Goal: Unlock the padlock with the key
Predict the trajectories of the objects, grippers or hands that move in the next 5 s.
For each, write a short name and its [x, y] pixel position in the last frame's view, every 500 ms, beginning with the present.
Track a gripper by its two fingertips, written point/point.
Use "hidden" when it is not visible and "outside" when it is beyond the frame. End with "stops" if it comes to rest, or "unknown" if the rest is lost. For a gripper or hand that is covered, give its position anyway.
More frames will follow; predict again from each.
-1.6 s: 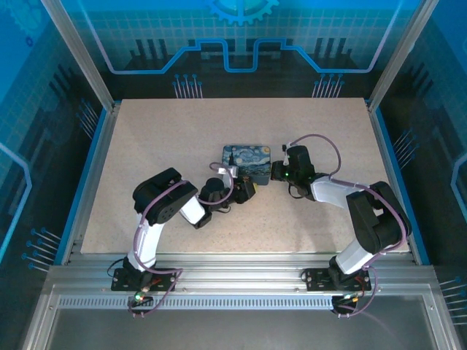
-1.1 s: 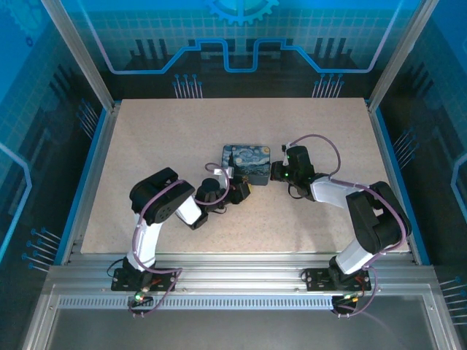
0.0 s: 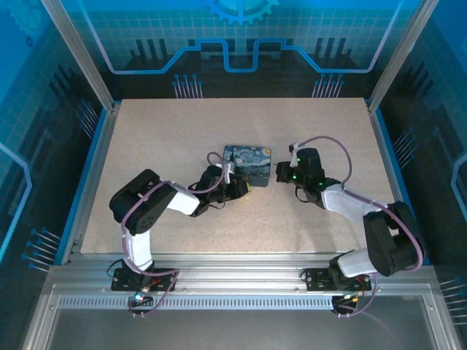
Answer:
Starry Night tin box: [247, 166] [249, 164] [251, 163] [252, 162] [252, 161] stops
small blue padlock: hidden hidden [253, 178] [255, 176] [256, 175] [257, 173] [258, 172] stops
small silver key: hidden hidden [280, 184] [275, 189] [271, 186] [267, 184] [263, 181] stops
robot's left gripper: [247, 187]/[248, 187] [248, 186]/[249, 185] [251, 182]/[253, 181] [254, 178]/[256, 178] [256, 176]/[257, 175] [258, 174]/[259, 173] [258, 175]/[259, 174] [258, 175]/[259, 174] [259, 174]/[260, 174] [258, 174]/[259, 173] [256, 171]/[257, 170]
robot's right gripper: [278, 166]/[279, 166] [284, 177]/[285, 177] [284, 183]/[284, 183] [278, 190]/[278, 190] [270, 190]/[271, 190] [267, 189]/[267, 189] [265, 183]/[265, 183] [265, 183]/[265, 183] [264, 183]/[264, 183] [262, 183]/[262, 183] [259, 180]/[259, 180]

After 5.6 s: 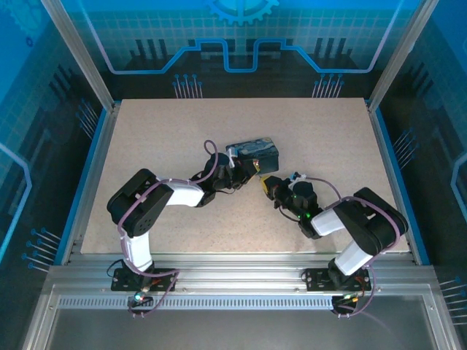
small blue padlock: [257, 168] [257, 167] [256, 166] [255, 166] [254, 167] [252, 183] stops
small silver key: [260, 177] [260, 176] [259, 175] [258, 174] [257, 175] [254, 190] [255, 190] hidden hidden hidden hidden
robot's left gripper: [257, 171]/[258, 170] [257, 170]/[258, 169] [257, 169]/[258, 168] [256, 169]/[257, 168] [255, 171]/[256, 170] [252, 184]/[253, 183] stops
robot's right gripper: [263, 178]/[263, 179] [262, 178]/[261, 178] [260, 174]/[260, 175] [259, 174]/[259, 175] [258, 176]/[258, 176] [269, 179]/[273, 185] [266, 193]/[273, 195] [253, 192]/[262, 192] [251, 190]/[259, 189] stops

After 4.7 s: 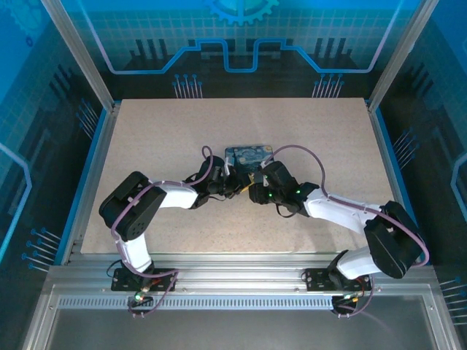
small blue padlock: [250, 183] [249, 183] [248, 183] [246, 182] [245, 186] [247, 187] [247, 188] [246, 189] [245, 190] [243, 191] [239, 190]
robot's left gripper: [251, 183]/[252, 182] [251, 182]/[252, 181] [251, 181]/[252, 181] [250, 181]/[251, 180] [243, 189]/[247, 186] [232, 191]/[236, 186] [224, 194]/[238, 183] [216, 197]/[232, 189] [210, 202]/[227, 194] stops
robot's right gripper: [252, 191]/[260, 190] [251, 189]/[259, 188] [250, 188]/[257, 186] [251, 186]/[251, 186] [250, 195]/[250, 195] [250, 199]/[251, 199] [254, 197]/[254, 197] [252, 195]/[252, 194] [253, 195]/[253, 195] [249, 194]/[249, 194] [245, 188]/[245, 188]

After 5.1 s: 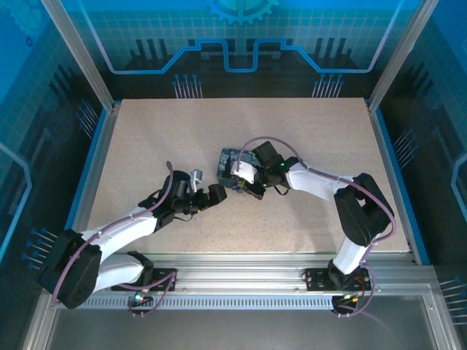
small blue padlock: [238, 190] [235, 200] hidden hidden hidden hidden hidden [307, 180] stops
robot's left gripper: [209, 202]/[226, 194] [206, 200]/[223, 192] [203, 200]/[220, 192] [201, 198]/[219, 190] [200, 194]/[218, 187] [199, 193]/[217, 186] [197, 193]/[216, 185] [193, 192]/[211, 184] [160, 165]/[184, 160] [146, 175]/[170, 170] [148, 166]/[172, 163]
robot's right gripper: [243, 188]/[244, 188] [238, 197]/[239, 196] [242, 190]/[242, 189] [259, 173]/[259, 173] [284, 165]/[285, 165] [315, 166]/[315, 166] [313, 166]/[313, 166] [308, 165]/[320, 164] [306, 156]/[334, 157] [308, 161]/[334, 161] [306, 164]/[332, 162]

